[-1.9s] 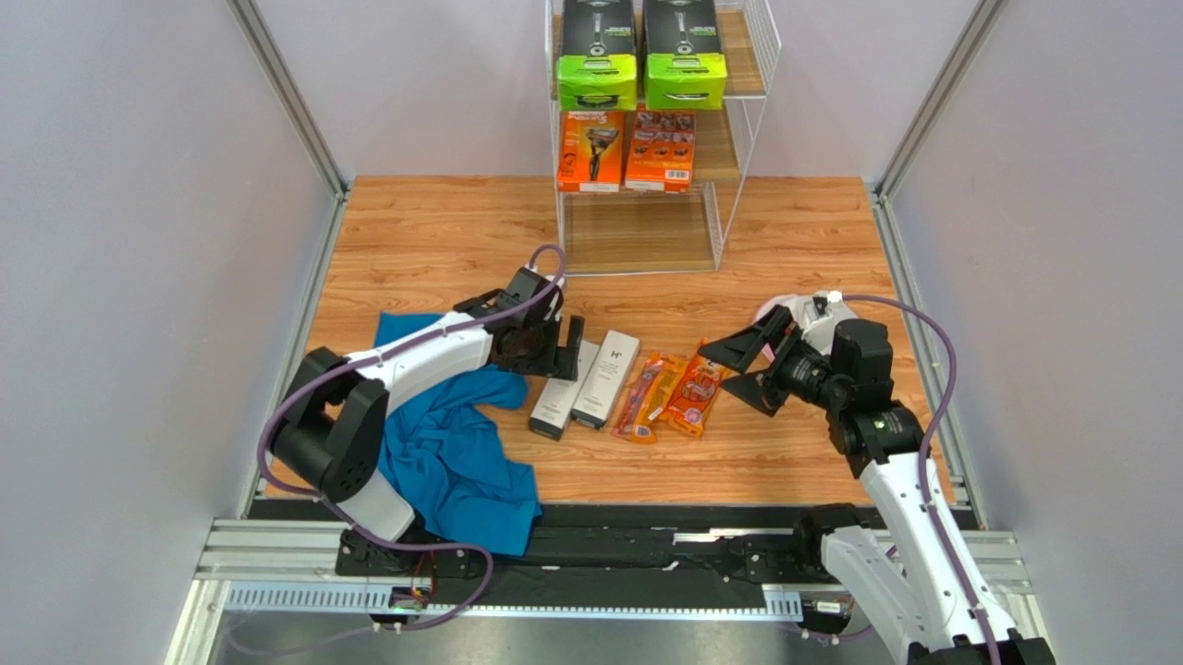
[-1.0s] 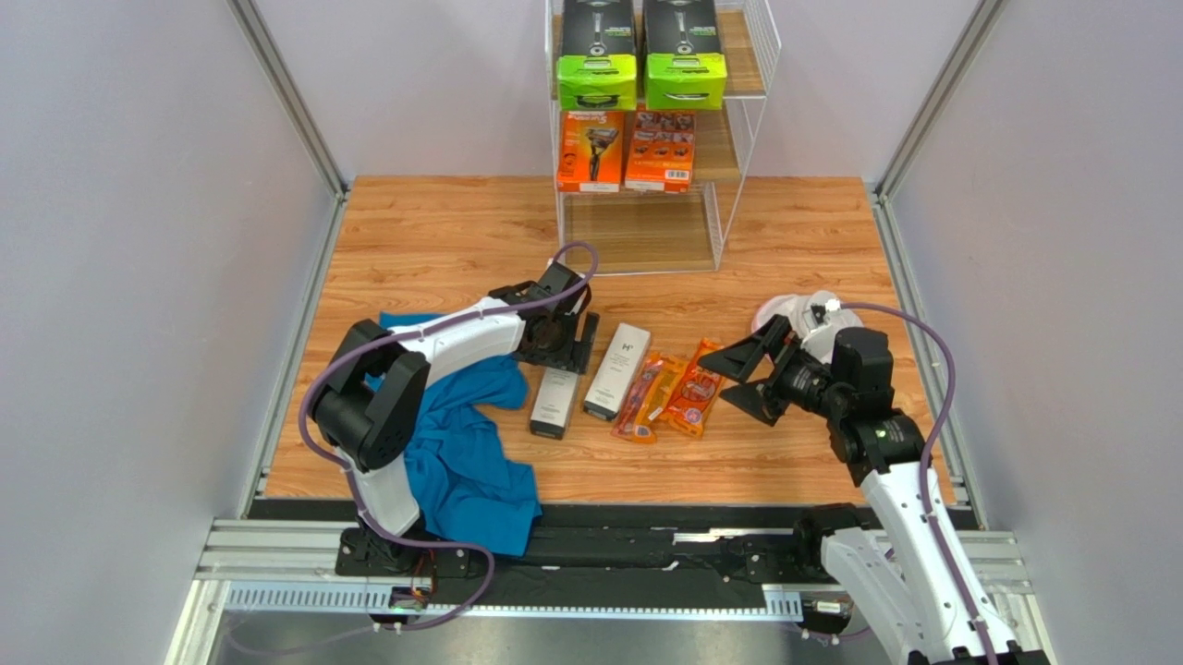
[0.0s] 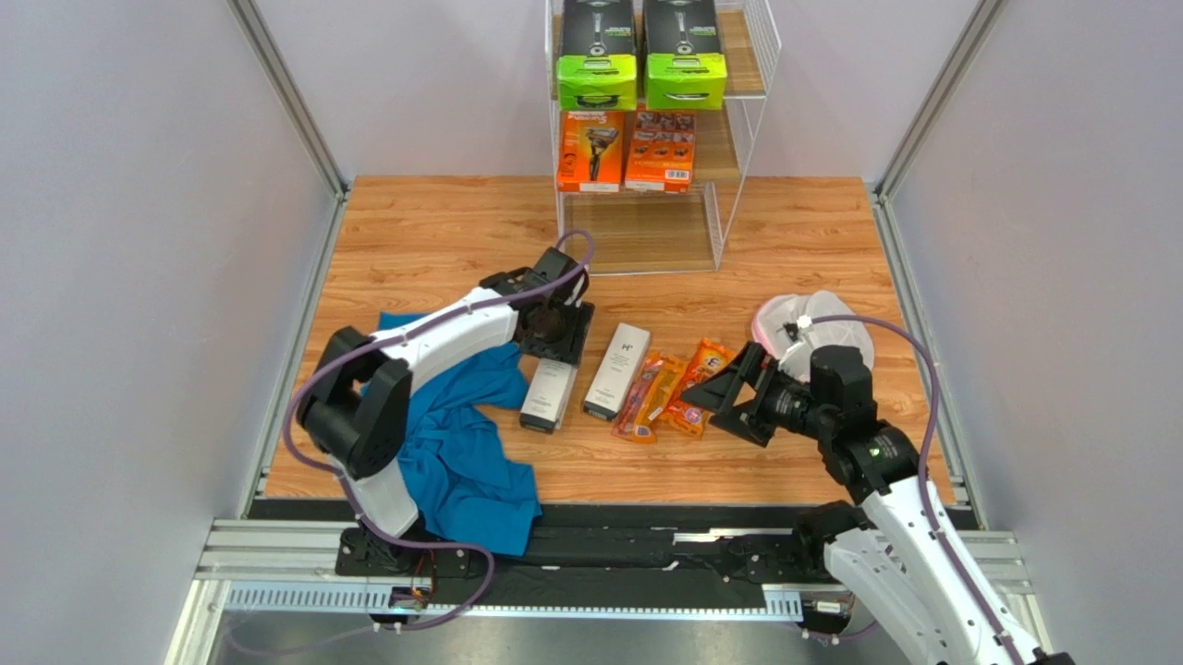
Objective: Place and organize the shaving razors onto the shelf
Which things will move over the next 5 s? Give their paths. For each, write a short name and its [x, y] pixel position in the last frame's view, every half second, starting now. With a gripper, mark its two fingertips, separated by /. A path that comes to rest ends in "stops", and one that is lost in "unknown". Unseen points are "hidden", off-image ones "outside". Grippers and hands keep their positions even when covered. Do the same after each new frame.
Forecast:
white razor box: [553, 381] [585, 342] [595, 343] [593, 348] [601, 355] [602, 362] [586, 383] [580, 385] [588, 375] [597, 356] [601, 348]
robot's left gripper: [547, 356]/[576, 363] [581, 319]/[607, 314] [592, 319]/[616, 312] [586, 325]/[611, 318] [563, 317]/[601, 314] [562, 347]/[582, 343] [578, 341]/[582, 346] [584, 360]/[585, 363] [590, 355]/[592, 358] [600, 333]/[602, 333] [607, 321]/[607, 320]
robot's right gripper: [681, 397]/[708, 419] [620, 395]/[658, 404] [585, 367]/[621, 376] [582, 369]/[593, 373] [597, 382]/[608, 385] [605, 390]/[611, 390] [595, 411]/[598, 409] [585, 412]/[587, 409] [601, 382]/[617, 381] [637, 383]/[661, 386] [631, 390]/[645, 394]

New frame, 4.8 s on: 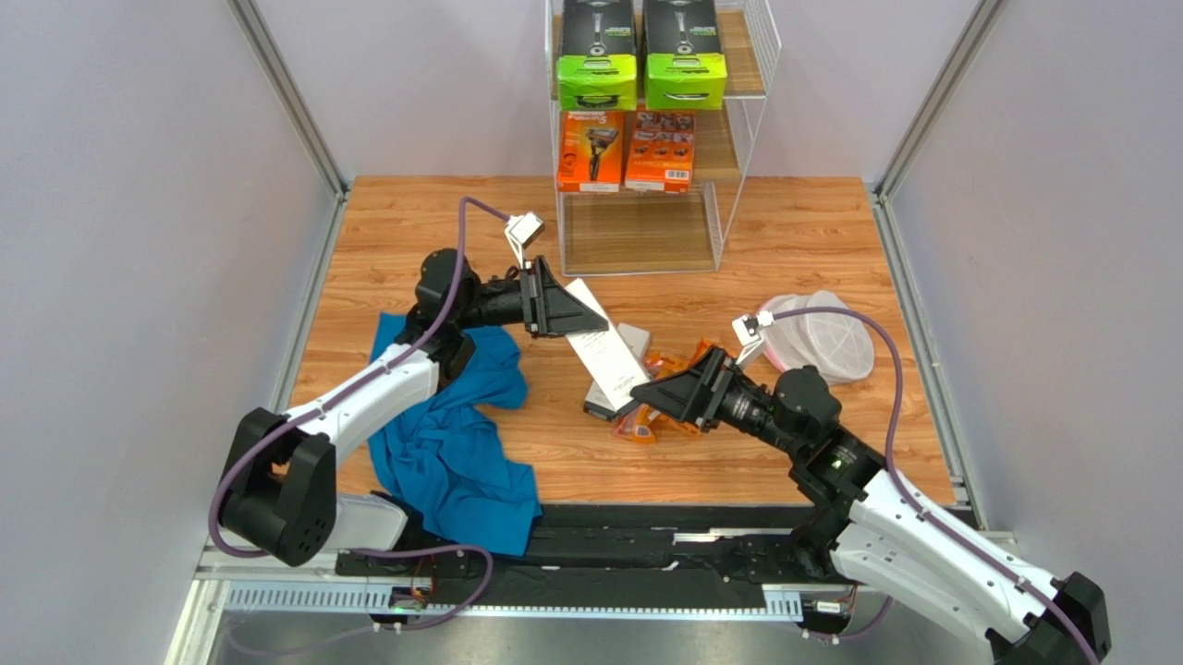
white razor box: [601, 347] [601, 348] [601, 351] [604, 352] [616, 347] [623, 333] [604, 281] [587, 254] [584, 248] [624, 238] [671, 229]
robot's left gripper: [607, 323]/[607, 322] [607, 322]/[607, 320] [604, 341]/[610, 338] [564, 345]/[589, 349] [467, 351]/[512, 352] [447, 374]/[494, 374] [438, 379]/[486, 382] stops
robot's right gripper: [632, 392]/[647, 397] [623, 388]/[628, 390] [624, 392]/[629, 393] [626, 395]/[631, 398] [637, 388]/[644, 392] [634, 366]/[644, 373] [613, 295]/[621, 304] [594, 275]/[601, 285] [587, 260]/[592, 271] [628, 258]/[633, 270] [674, 244]/[678, 255]

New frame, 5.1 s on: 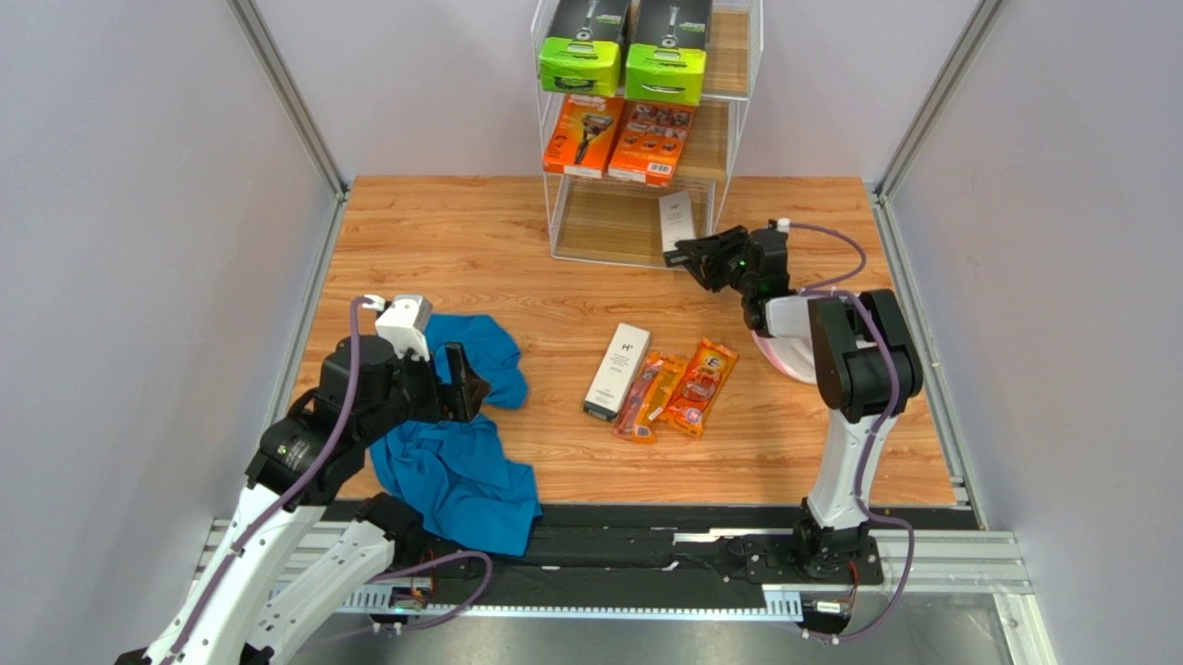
white razor box: [678, 227] [688, 233] [698, 244] [702, 249] [640, 264] [631, 225] [604, 244] [608, 242] [603, 232] [596, 229] [596, 220]
robot's right gripper: [680, 243]/[684, 255] [698, 244]/[700, 256] [728, 240]/[730, 252] [732, 243]/[735, 255] [673, 260]/[676, 271] [655, 226]/[657, 239] [619, 246]/[620, 259] [625, 244]/[626, 257] [623, 233]/[624, 246] [608, 230]/[609, 242] [618, 233]/[619, 245]

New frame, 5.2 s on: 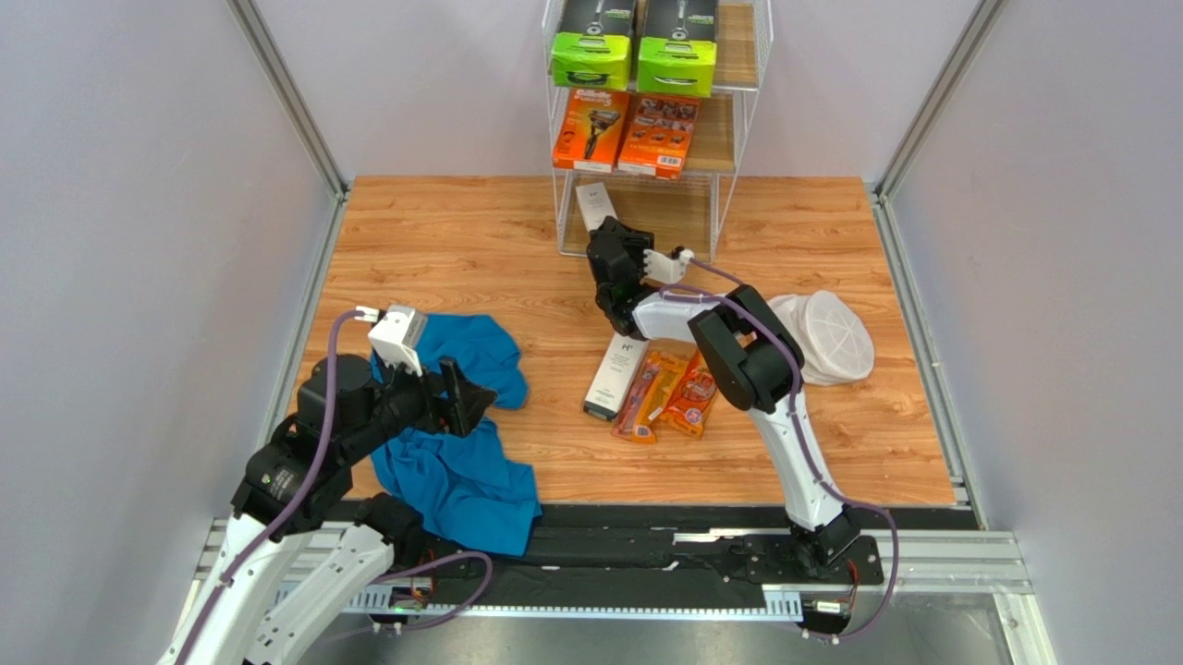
white razor box: [597, 216] [589, 221] [584, 226] [580, 222] [582, 230] [582, 234] [582, 235] [582, 235] [582, 236] [582, 230] [586, 221]
robot's left gripper: [452, 379]/[495, 390] [455, 379]/[497, 392] [456, 380]/[498, 393] [457, 380]/[498, 393] [457, 380]/[499, 394] [455, 379]/[497, 391] [483, 366]/[526, 371] [478, 354]/[521, 360] [472, 357]/[515, 365] stops
robot's right gripper: [614, 220]/[615, 232] [599, 217]/[599, 247] [583, 226]/[583, 259] [574, 220]/[574, 252] [576, 227]/[574, 261] [575, 240]/[580, 280] [573, 248]/[578, 290] [579, 271]/[583, 304] [578, 287]/[578, 287] [567, 265]/[567, 265] [575, 259]/[575, 259]

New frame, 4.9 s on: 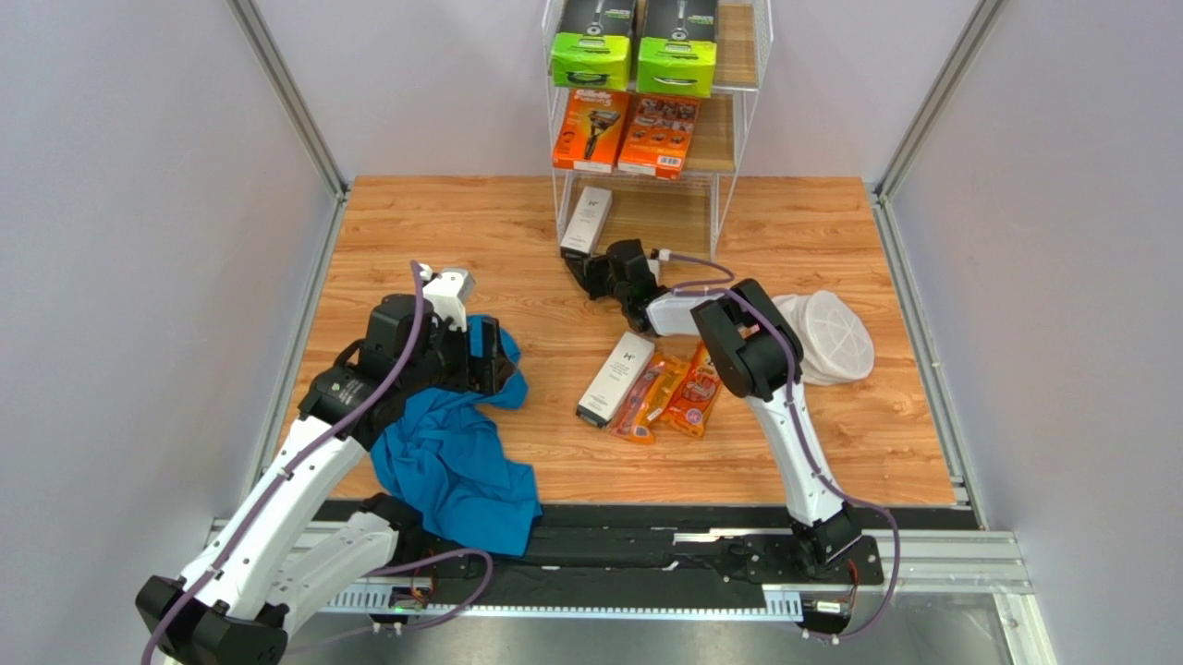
robot's left gripper: [467, 358]/[511, 366] [466, 359]/[511, 367] [466, 359]/[511, 367] [467, 359]/[511, 367] [468, 359]/[512, 368] [469, 359]/[513, 368] [471, 361]/[515, 370] [472, 361]/[516, 370] [509, 369]/[550, 380] [584, 356]/[623, 372] [603, 359]/[642, 375]
robot's right gripper: [573, 260]/[573, 260] [580, 256]/[580, 256] [590, 271]/[590, 271] [628, 273]/[644, 297] [687, 272]/[723, 305] [706, 262]/[740, 294] [718, 248]/[746, 283] [739, 240]/[761, 277] [723, 253]/[747, 291] [721, 308]/[746, 342] [720, 336]/[744, 368]

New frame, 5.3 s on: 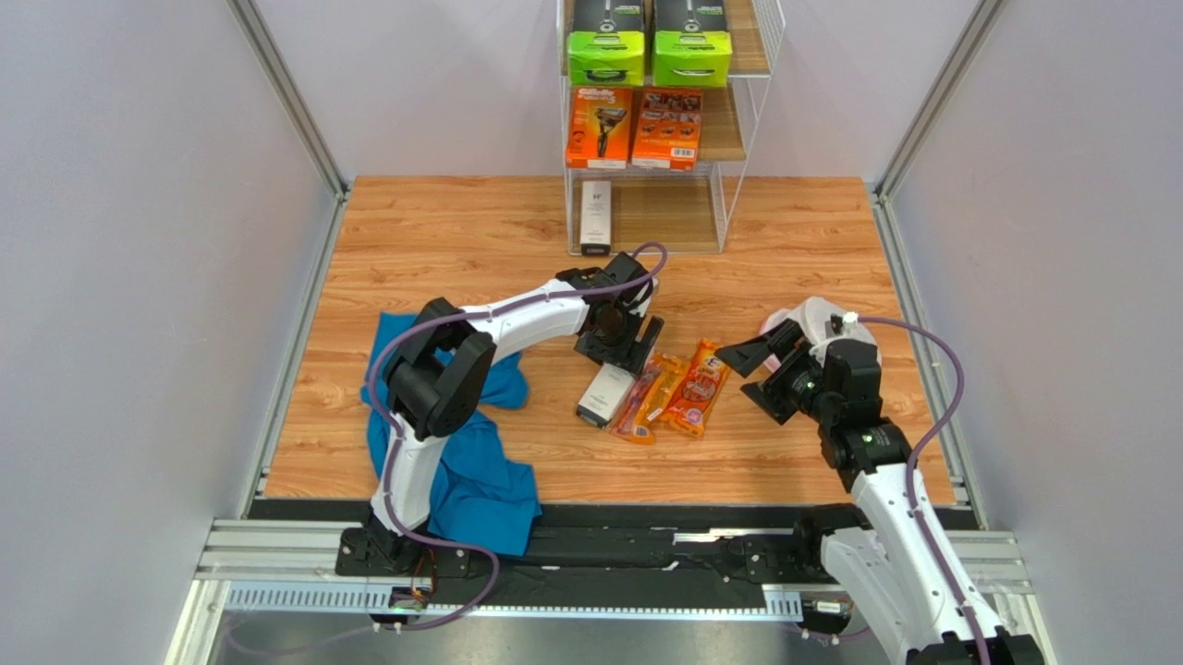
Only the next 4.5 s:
white razor box: [614, 379] [606, 379] [604, 339] [609, 340] [610, 340] [606, 349] [597, 359] [591, 368] [603, 341] [614, 311]
robot's left gripper: [603, 362]/[639, 376] [603, 364]/[628, 372] [600, 322]/[627, 325] [610, 324]/[636, 324] [606, 324]/[631, 323] [571, 309]/[605, 307] [583, 330]/[597, 330] [592, 338]/[593, 339] [600, 318]/[603, 319] [608, 276]/[609, 273]
robot's right gripper: [717, 352]/[741, 385] [698, 366]/[726, 395] [643, 373]/[673, 393] [606, 352]/[631, 371] [602, 357]/[610, 364] [600, 367]/[608, 371] [597, 389]/[601, 389] [593, 398]/[595, 396] [616, 373]/[630, 370] [639, 374]/[651, 380]

